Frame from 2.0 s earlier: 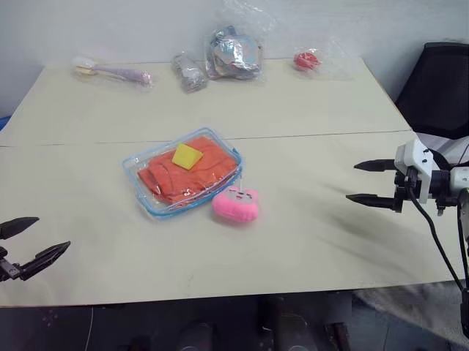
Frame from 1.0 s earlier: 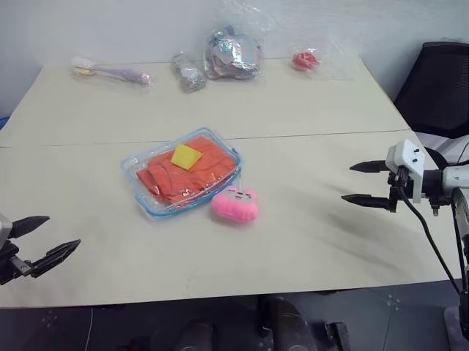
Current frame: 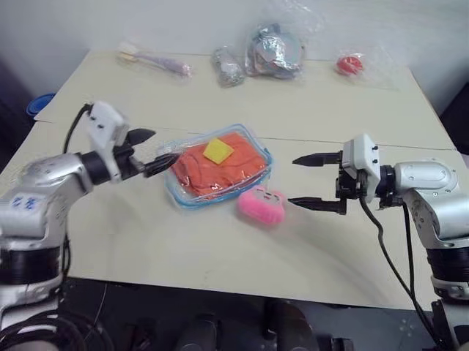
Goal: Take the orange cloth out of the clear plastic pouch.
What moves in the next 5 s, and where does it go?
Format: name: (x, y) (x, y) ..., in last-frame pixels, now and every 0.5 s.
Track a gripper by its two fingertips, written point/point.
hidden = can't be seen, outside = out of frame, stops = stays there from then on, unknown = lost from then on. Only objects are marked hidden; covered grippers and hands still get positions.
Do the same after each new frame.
yellow sponge: (218, 151) (214, 149) (215, 150) (164, 146) (43, 214) (46, 226) (44, 230) (43, 229) (41, 230) hidden hidden
clear plastic pouch with blue trim: (215, 167) (213, 166) (212, 166) (207, 167) (212, 166) (207, 167) (202, 167) (202, 168) (200, 169) (202, 175) (209, 177)
orange cloth: (218, 165) (215, 164) (214, 164) (210, 164) (213, 163) (208, 164) (204, 165) (204, 166) (203, 168) (205, 174) (212, 175)
pink plush toy: (262, 205) (259, 203) (258, 203) (254, 203) (259, 203) (254, 203) (251, 203) (252, 206) (253, 209) (259, 216) (264, 221)
left gripper: (156, 132)/(181, 154) (204, 136)/(225, 154) (212, 142)/(233, 154) (161, 137)/(183, 147) (45, 197)/(68, 202) (18, 203)/(61, 203) (95, 148)/(125, 180) (152, 176)/(166, 199) (173, 197)/(178, 206) (173, 202)/(173, 211) (175, 193)/(174, 210)
right gripper: (292, 162)/(287, 200) (290, 146)/(281, 186) (295, 145)/(283, 186) (293, 145)/(282, 185) (267, 155)/(264, 197) (267, 156)/(264, 197) (279, 169)/(276, 208) (284, 173)/(278, 212) (289, 173)/(281, 212) (290, 174)/(283, 214) (291, 178)/(285, 217)

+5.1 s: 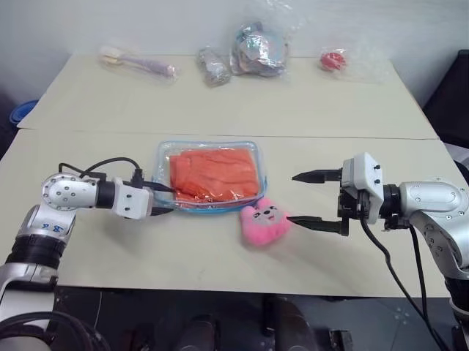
pink plush toy: (265, 222) (265, 223) (253, 227) (228, 236) (241, 235) (254, 233) (254, 233) (256, 234) (259, 233) (228, 240) (228, 239)
left gripper: (176, 191)/(174, 210) (174, 193)/(178, 217) (185, 200)/(191, 225) (191, 210)/(196, 235) (206, 218)/(210, 241) (220, 226)/(225, 248) (229, 223)/(235, 243) (251, 229)/(256, 249) (251, 228)/(255, 238) (218, 236)/(220, 244) (217, 233)/(220, 241)
right gripper: (292, 178)/(286, 218) (290, 202)/(288, 235) (268, 219)/(267, 234) (245, 227)/(243, 237) (252, 216)/(251, 231) (259, 205)/(259, 225) (265, 203)/(266, 224) (289, 177)/(288, 197) (286, 186)/(286, 208) (251, 200)/(254, 220) (238, 197)/(240, 216)

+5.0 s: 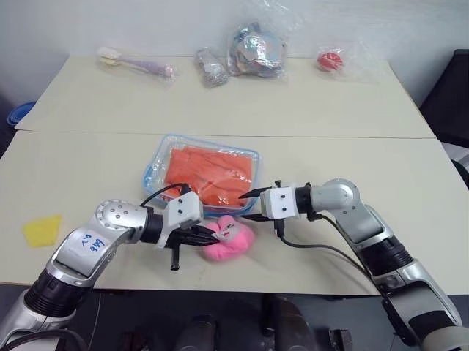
clear plastic pouch with blue trim: (203, 176) (205, 177) (218, 179) (222, 180) (225, 180) (226, 180) (228, 178) (233, 176) (239, 173) (244, 173) (243, 173)
orange cloth: (208, 176) (210, 177) (221, 178) (226, 179) (229, 179) (230, 179) (232, 177) (237, 174) (242, 172) stops
pink plush toy: (228, 239) (217, 240) (167, 241) (133, 228) (136, 222) (135, 221) (141, 220) (150, 219) (159, 217) (164, 218) (164, 218)
left gripper: (217, 233)/(220, 241) (206, 235)/(209, 243) (155, 236)/(158, 243) (122, 222)/(127, 232) (116, 193)/(131, 218) (151, 183)/(161, 217) (184, 183)/(186, 210) (193, 176)/(196, 191) (202, 171)/(204, 177) (209, 173)/(211, 178) (212, 177)/(214, 182)
right gripper: (238, 197)/(240, 216) (245, 206)/(246, 210) (267, 194)/(268, 197) (273, 190)/(275, 200) (274, 182)/(274, 212) (269, 185)/(266, 226) (264, 191)/(260, 230) (264, 194)/(258, 228) (262, 196)/(256, 223) (254, 192)/(252, 202) (257, 185)/(254, 202)

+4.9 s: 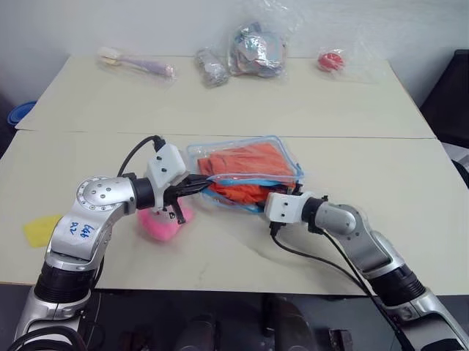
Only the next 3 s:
clear plastic pouch with blue trim: (244, 173) (239, 173) (248, 174) (252, 169) (249, 162) (244, 162) (250, 163)
orange cloth: (246, 173) (240, 172) (249, 175) (287, 183) (344, 163) (375, 180) (391, 190)
pink plush toy: (164, 218) (165, 220) (174, 215) (182, 211) (186, 210) (182, 209) (188, 208)
left gripper: (211, 177)/(213, 182) (215, 177)/(218, 181) (226, 173)/(229, 178) (222, 176)/(225, 180) (217, 178)/(220, 185) (201, 173)/(206, 195) (172, 179)/(176, 206)
right gripper: (259, 188)/(255, 203) (248, 175)/(248, 195) (251, 190)/(256, 196) (305, 167)/(308, 178) (371, 138)/(373, 152) (390, 186)/(392, 193) (452, 215)/(438, 231)

